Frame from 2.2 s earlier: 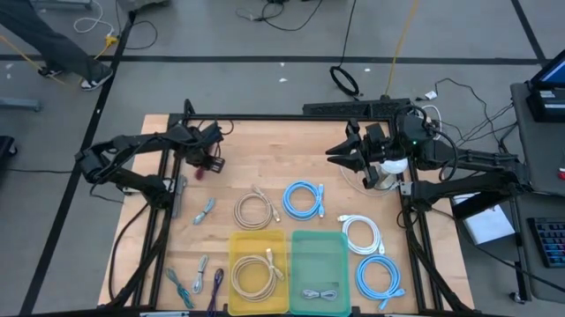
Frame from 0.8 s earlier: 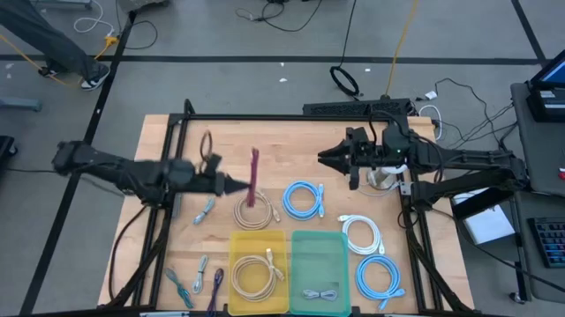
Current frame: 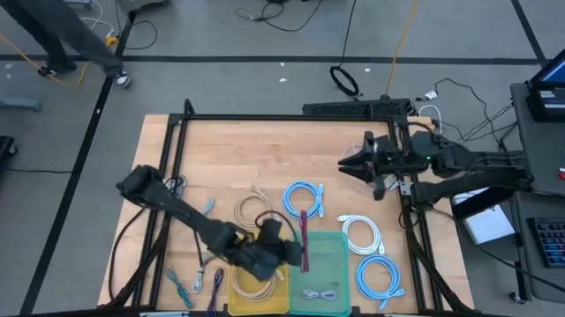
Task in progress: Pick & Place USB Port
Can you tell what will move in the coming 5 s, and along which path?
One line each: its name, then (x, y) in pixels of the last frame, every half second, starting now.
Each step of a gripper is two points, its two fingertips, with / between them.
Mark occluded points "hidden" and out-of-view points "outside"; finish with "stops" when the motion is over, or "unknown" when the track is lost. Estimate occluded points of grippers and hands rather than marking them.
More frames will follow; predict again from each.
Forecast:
maroon bundled cable: (305, 241) (310, 257) (306, 266) (307, 275) (308, 280) stops
robot's left gripper: (305, 250)/(305, 250) (314, 269)/(314, 269) (307, 273)/(307, 273) (303, 272)/(305, 272) (307, 265)/(312, 265) (301, 223)/(307, 225) (270, 185)/(276, 189) (250, 179)/(252, 194) (262, 190)/(255, 203) (262, 184)/(259, 198) (262, 194)/(258, 206)
robot's right gripper: (339, 168)/(339, 164) (354, 170)/(353, 166) (354, 175)/(353, 170) (354, 175)/(353, 170) (354, 175)/(353, 170) (355, 184)/(354, 179) (348, 189)/(347, 185) (339, 184)/(339, 180) (335, 187)/(335, 182) stops

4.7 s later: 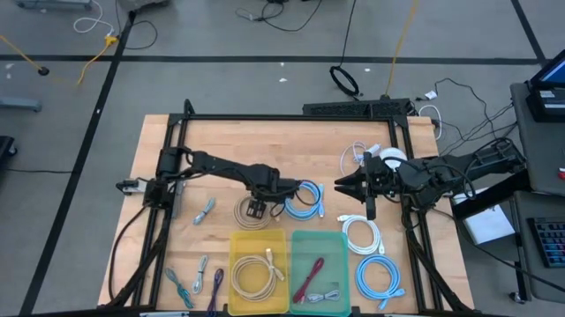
beige coiled cable: (255, 210) (256, 214) (255, 187) (248, 264) (254, 277) (255, 272) stops
robot's left gripper: (261, 190)/(257, 203) (260, 200)/(260, 203) (246, 173)/(247, 175) (237, 245)/(239, 247) (245, 261)/(246, 264) (241, 249)/(243, 254) (245, 242)/(251, 253) (193, 227)/(200, 232) (183, 285)/(192, 287) (173, 294)/(182, 296) (181, 301)/(189, 303)
robot's right gripper: (334, 187)/(334, 183) (334, 188)/(334, 183) (334, 186)/(334, 181) (334, 182)/(334, 177) (333, 175)/(333, 170) (333, 175)/(333, 171) stops

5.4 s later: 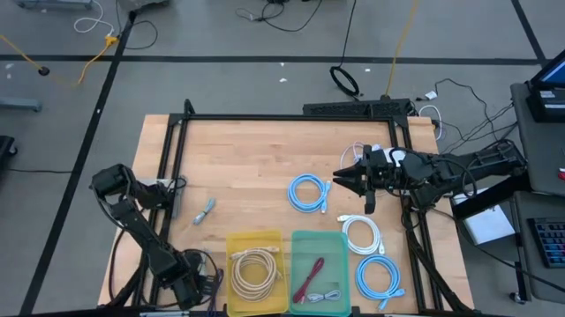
teal bundled cable: (182, 287) (190, 274) (199, 262) (201, 260) (199, 262) (199, 263) (198, 264) (195, 265) (207, 239) (255, 180) (289, 181)
robot's left gripper: (188, 283)/(196, 284) (194, 274)/(201, 276) (199, 258)/(198, 268) (201, 254)/(199, 263) (201, 260)/(199, 269) (204, 258)/(202, 267) (203, 260)/(201, 268) (198, 262)/(198, 263) (213, 253)/(214, 253) (259, 173)/(259, 173) (291, 174)/(291, 175)
robot's right gripper: (332, 179)/(333, 174) (332, 179)/(333, 174) (332, 176)/(333, 172) (332, 177)/(333, 172) (333, 175)/(333, 171) (333, 175)/(333, 171) (333, 177)/(333, 173) (334, 177)/(334, 173) (334, 176)/(334, 172) (314, 184)/(315, 175) (299, 193)/(300, 181)

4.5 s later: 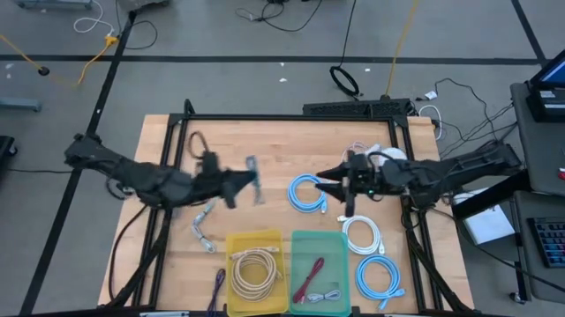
teal bundled cable: (255, 180) (289, 181) (299, 189) (309, 198) (320, 212) (334, 234) (341, 261) (340, 274) (336, 273) (332, 271) (328, 269)
robot's left gripper: (259, 173)/(259, 173) (291, 174)/(291, 175) (312, 181)/(312, 181) (300, 169)/(301, 172) (256, 142)/(258, 145) (269, 164)/(271, 167) (281, 183)/(284, 184) (284, 194)/(286, 195) (282, 195)/(284, 196) (269, 194)/(272, 195) (205, 203)/(209, 204)
robot's right gripper: (314, 184)/(315, 175) (299, 193)/(300, 181) (298, 195)/(297, 185) (300, 199)/(299, 198) (313, 226)/(313, 225) (332, 226)/(331, 225) (340, 262)/(339, 262) (339, 268)/(338, 268) (340, 273)/(331, 268) (317, 263)/(312, 252) (321, 234)/(319, 219)

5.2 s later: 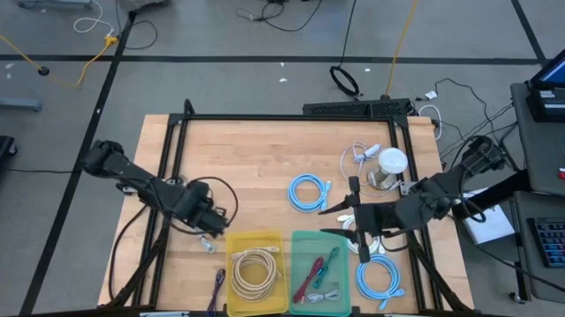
robot's left gripper: (192, 211)/(196, 212) (176, 214)/(176, 214) (167, 214)/(167, 214) (169, 209)/(169, 209) (169, 212)/(169, 212) (172, 217)/(172, 217) (184, 221)/(184, 221) (193, 209)/(193, 209) (180, 192)/(180, 192) (178, 196)/(178, 196) (178, 201)/(178, 201)
robot's right gripper: (320, 228)/(318, 214) (319, 230)/(317, 216) (320, 235)/(317, 221) (321, 236)/(318, 221) (325, 241)/(321, 226) (327, 242)/(323, 226) (331, 244)/(327, 232) (330, 241)/(328, 233) (331, 244)/(329, 236) (333, 243)/(330, 235) (343, 242)/(341, 234)

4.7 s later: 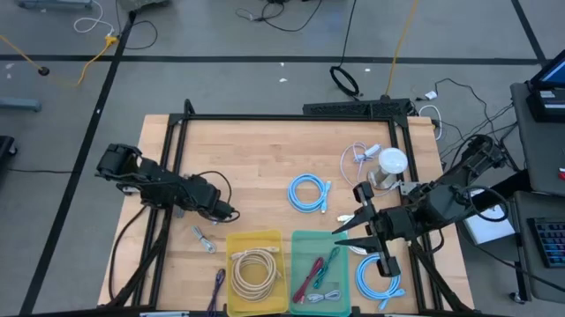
light blue bundled cable: hidden hidden hidden hidden (212, 210) (212, 211) (213, 211) (220, 214) (229, 217) (234, 216) (234, 216)
dark grey bundled cable: (183, 195) (183, 195) (183, 195) (183, 195) (184, 195) (184, 194) (186, 192) (208, 193) (231, 195) (226, 198) (225, 198)
robot's left gripper: (178, 200)/(178, 200) (179, 203)/(179, 203) (179, 205)/(179, 205) (181, 218)/(181, 218) (170, 222)/(170, 222) (173, 214)/(173, 214) (183, 210)/(183, 210) (217, 212)/(217, 212) (217, 214)/(217, 214) (220, 211)/(220, 211) (219, 193)/(229, 194)
robot's right gripper: (336, 242)/(334, 235) (349, 241)/(347, 233) (359, 243)/(357, 234) (362, 244)/(360, 236) (362, 243)/(360, 235) (360, 236)/(358, 228) (359, 232)/(357, 224) (358, 229)/(357, 221) (361, 231)/(359, 223) (361, 232)/(360, 223) (353, 225)/(352, 217)

